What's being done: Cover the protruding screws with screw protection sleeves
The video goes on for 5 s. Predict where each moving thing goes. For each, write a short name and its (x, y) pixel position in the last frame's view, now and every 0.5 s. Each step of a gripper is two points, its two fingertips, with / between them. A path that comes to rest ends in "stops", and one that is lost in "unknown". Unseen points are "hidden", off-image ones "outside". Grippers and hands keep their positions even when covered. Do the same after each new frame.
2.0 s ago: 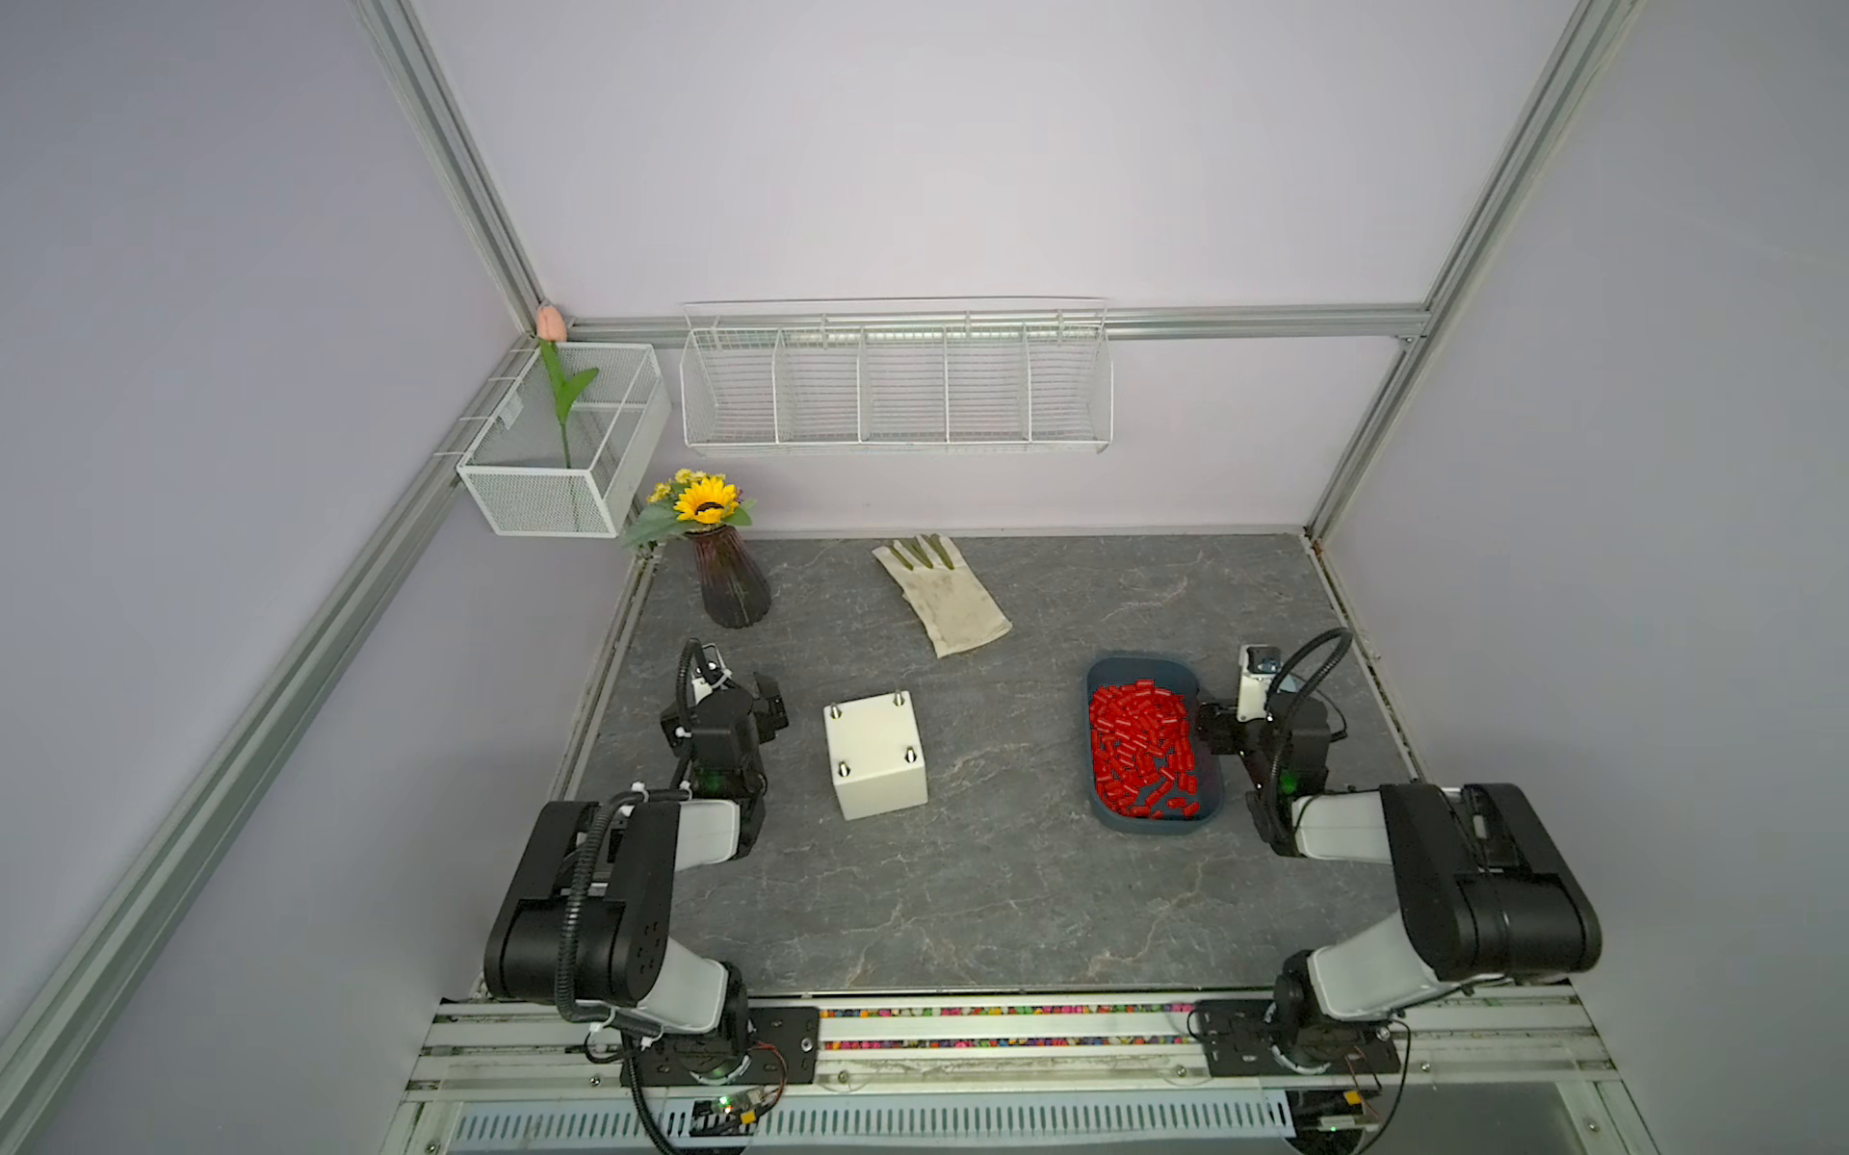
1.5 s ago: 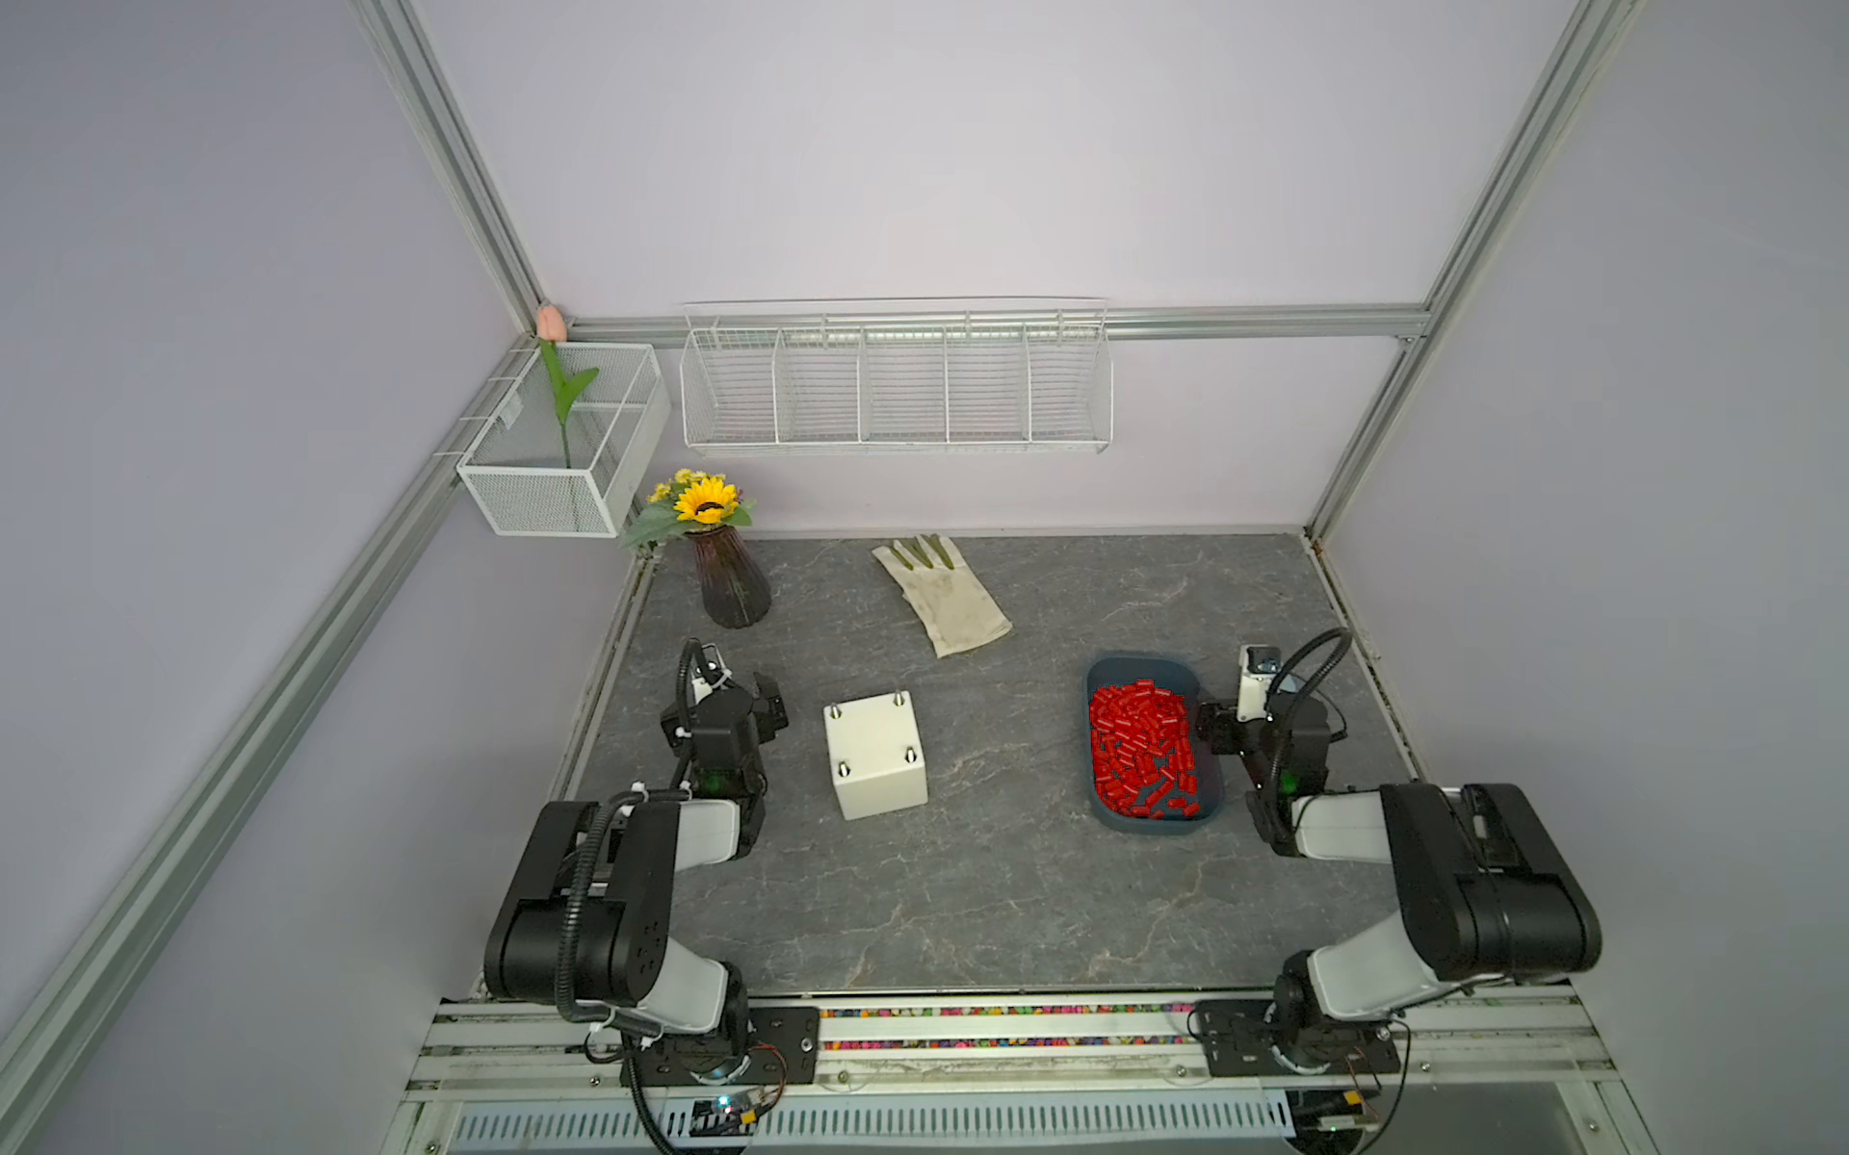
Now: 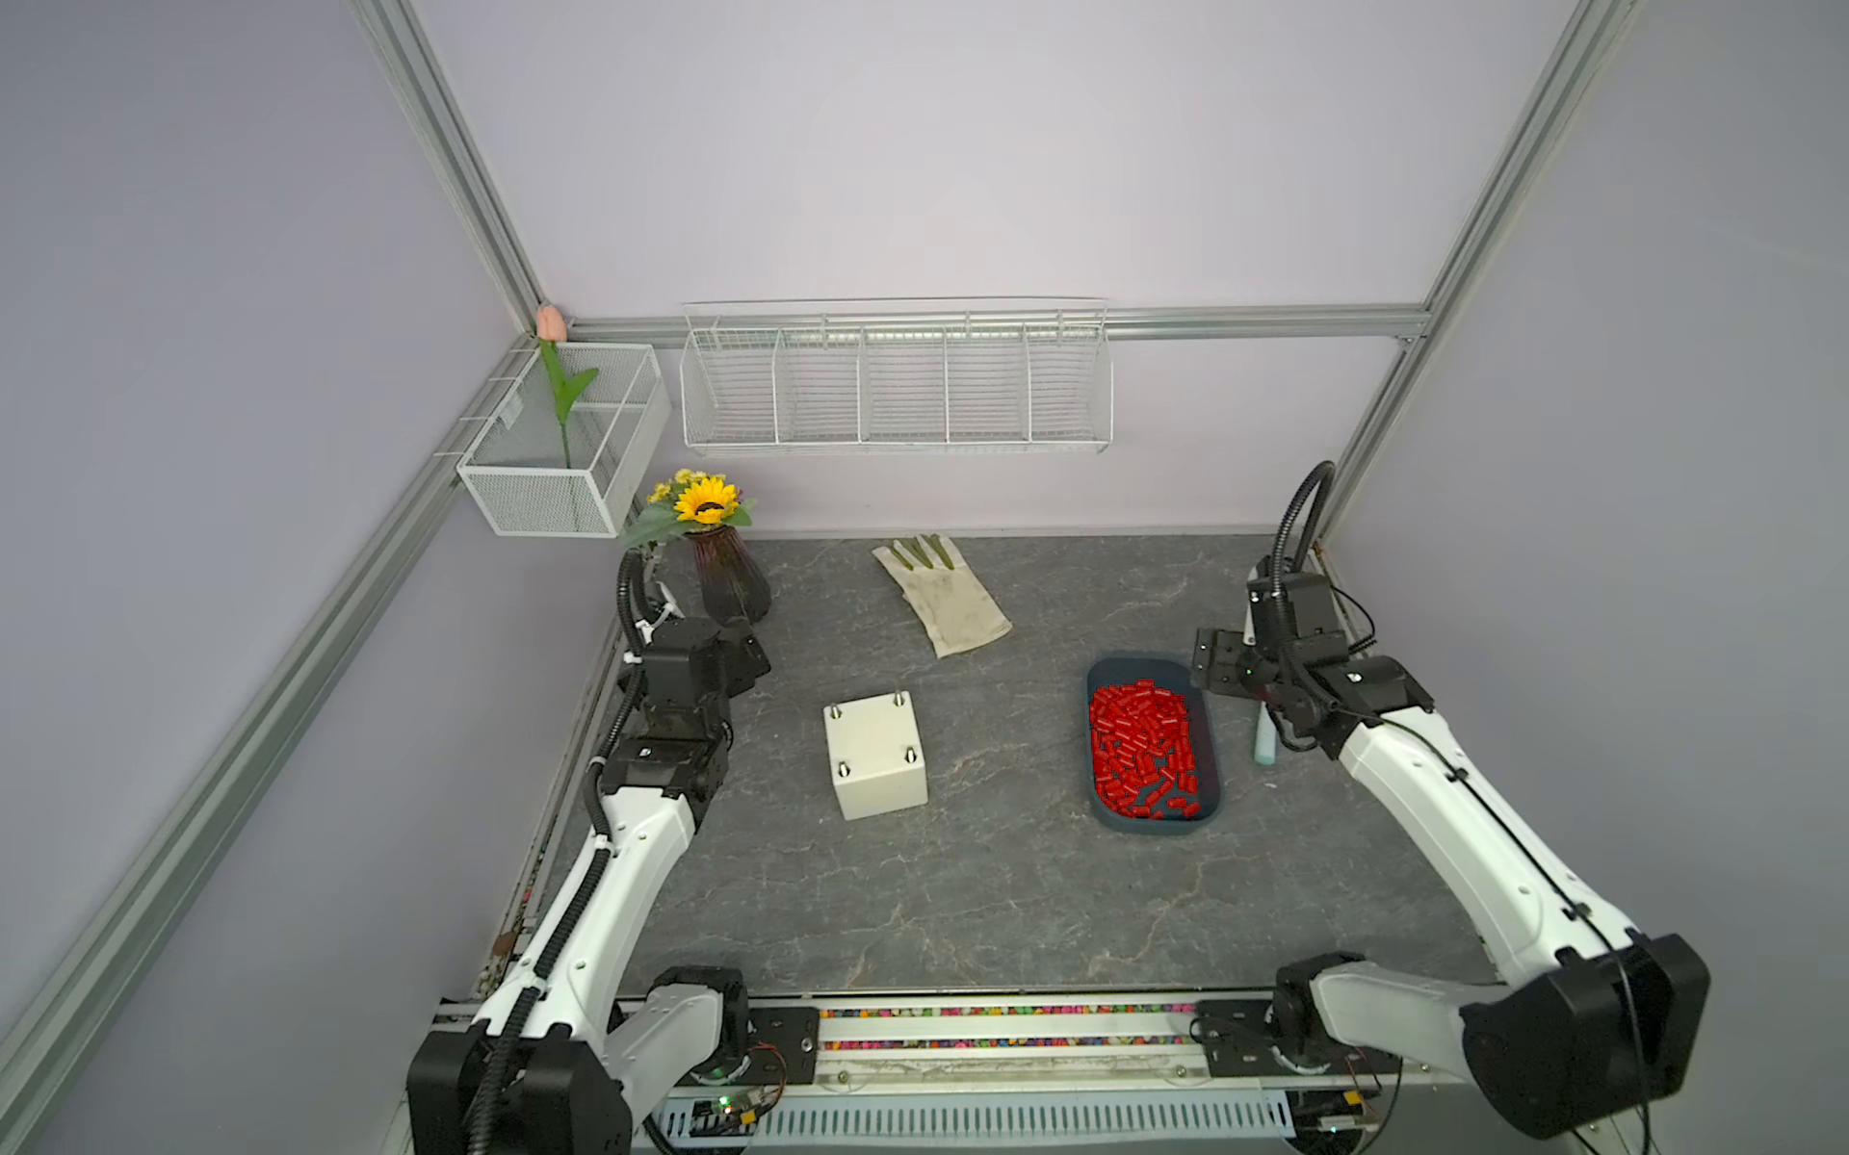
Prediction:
robot's left gripper: (659, 660)/(734, 625) (742, 662)/(820, 645) (752, 665)/(830, 649) (755, 660)/(834, 646) stops
robot's right gripper: (1201, 650)/(1272, 659) (1153, 692)/(1221, 699) (1147, 741)/(1175, 742) (1145, 760)/(1158, 761) stops

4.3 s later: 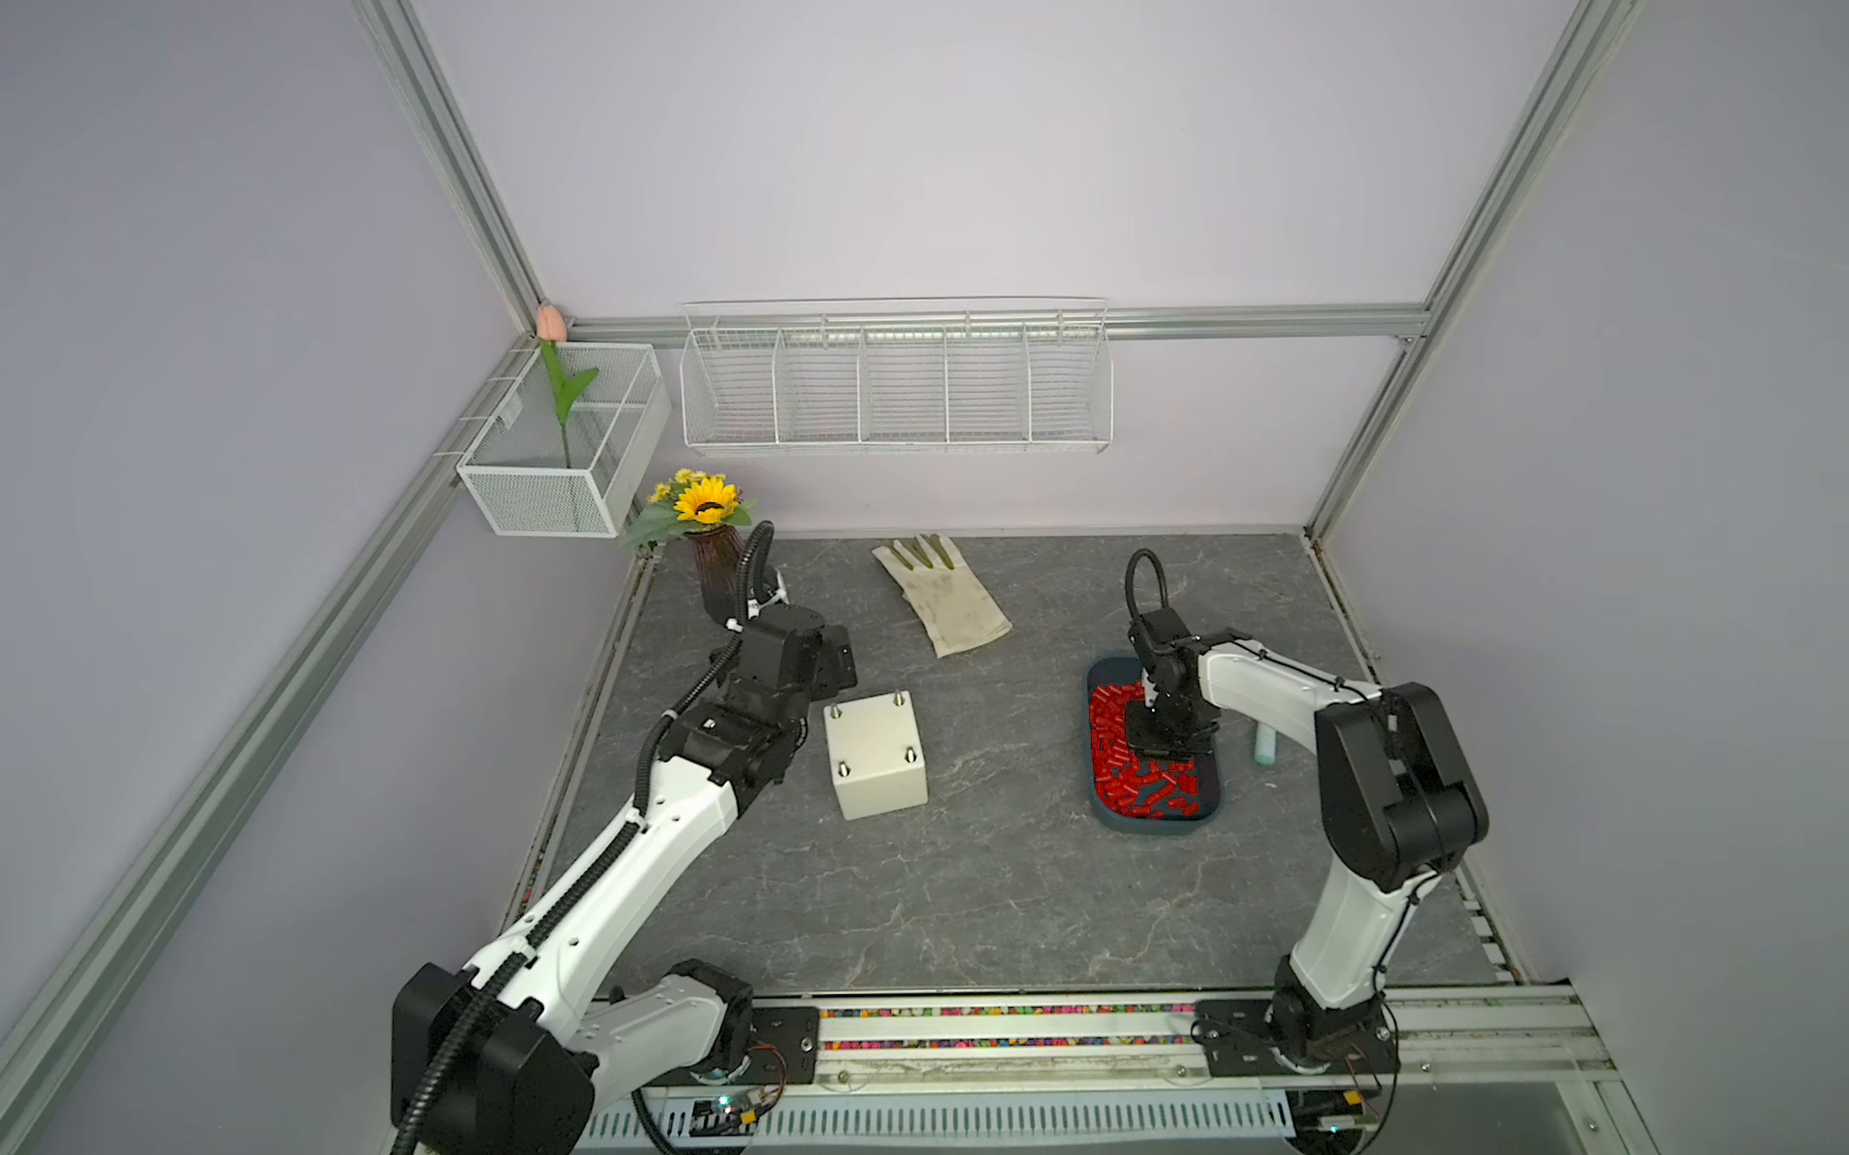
robot's left gripper: (750, 648)/(831, 634) (748, 647)/(829, 632) (748, 648)/(829, 633) (748, 649)/(829, 634) (743, 655)/(824, 639) (742, 655)/(824, 638) (740, 656)/(821, 640) (734, 658)/(816, 641) (728, 666)/(811, 648) (723, 703)/(805, 683) (722, 728)/(802, 706)
robot's right gripper: (1143, 758)/(1156, 759) (1142, 759)/(1157, 760) (1145, 762)/(1159, 763) (1145, 761)/(1156, 762) (1145, 762)/(1155, 762) (1145, 763)/(1157, 764) (1147, 763)/(1157, 763) (1145, 766)/(1156, 766) (1149, 750)/(1158, 751) (1118, 701)/(1127, 700) (1010, 668)/(1019, 666)

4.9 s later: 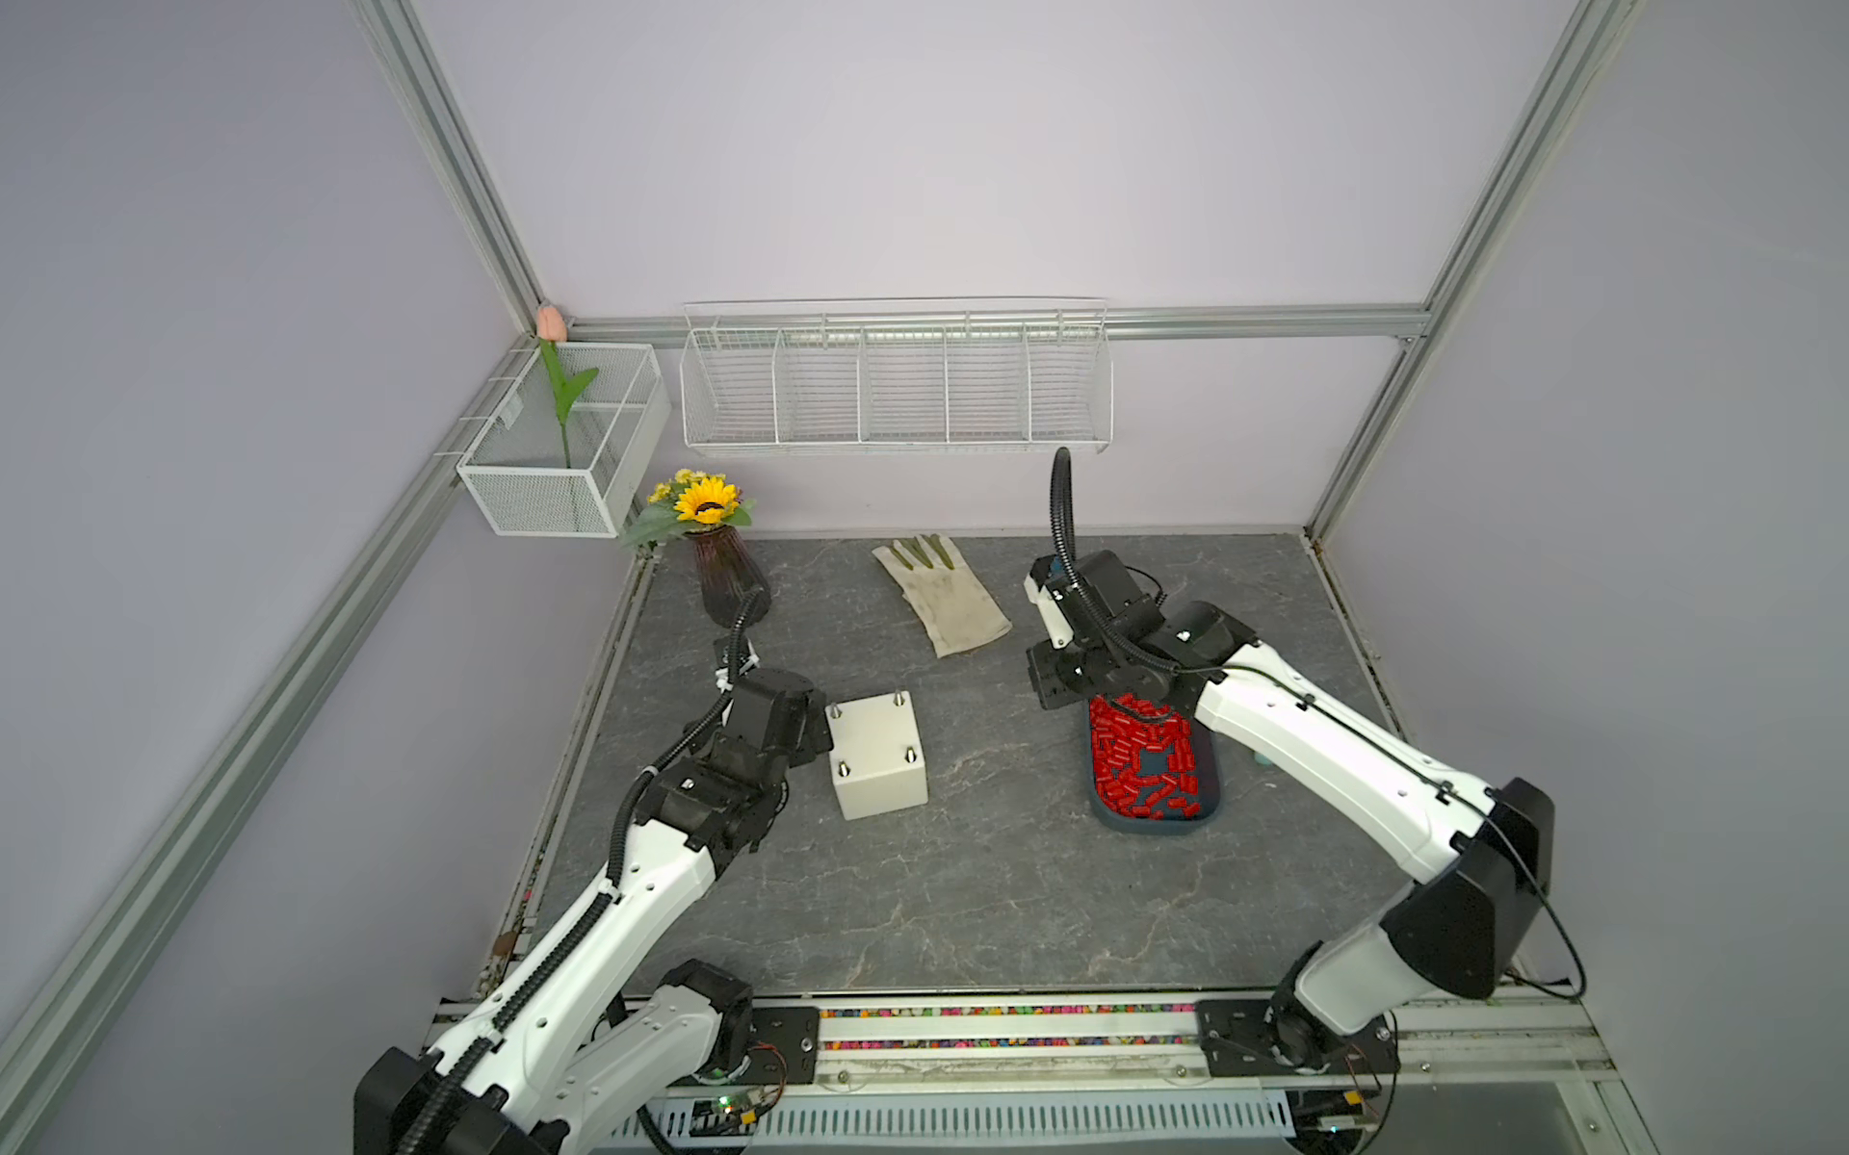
robot's right gripper: (1036, 670)/(1044, 668) (918, 679)/(926, 675) (892, 674)/(901, 670) stops

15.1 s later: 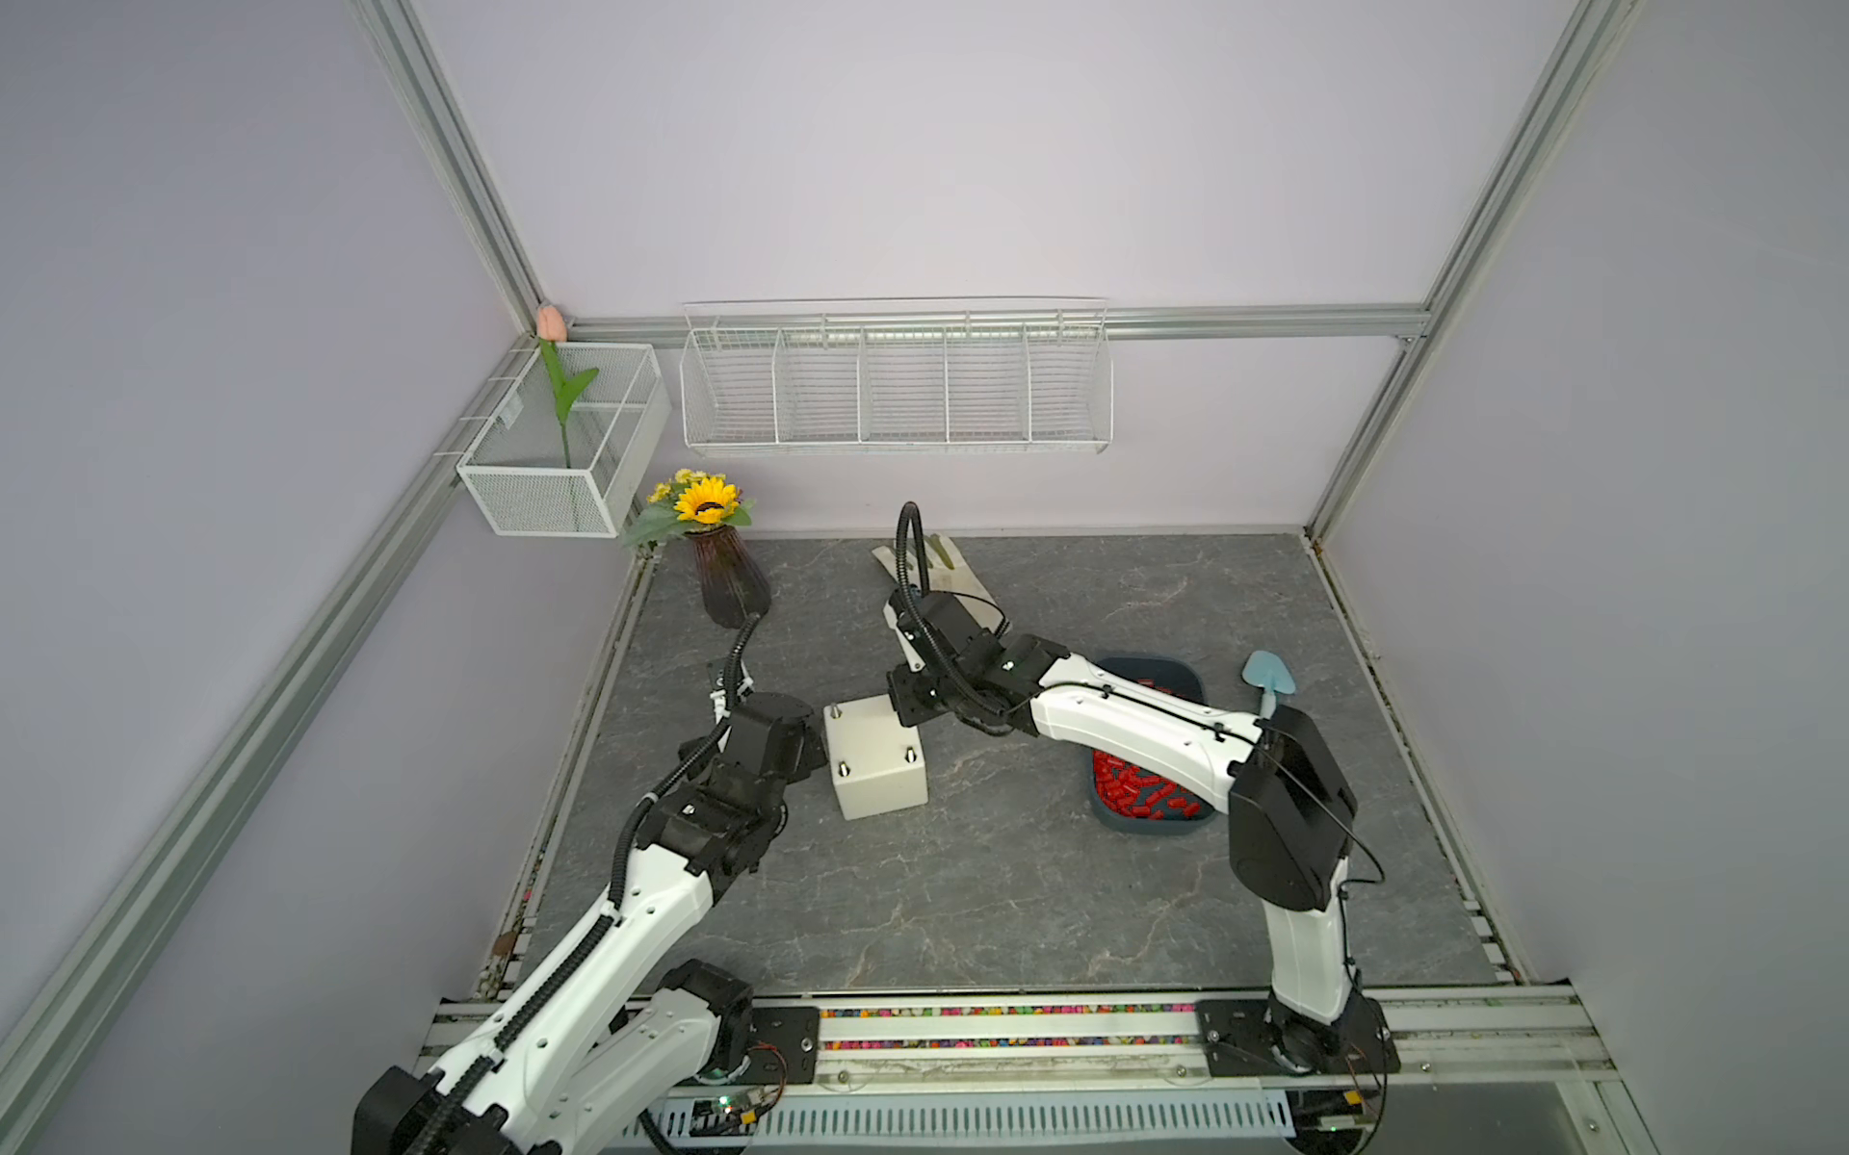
robot's right gripper: (895, 687)/(902, 685) (895, 695)/(902, 692) (895, 695)/(903, 692) (895, 693)/(903, 690) (909, 680)/(917, 677) (1040, 664)/(1059, 663) (1152, 736)/(1175, 740) (1148, 758)/(1164, 759) (1139, 753)/(1154, 754) stops

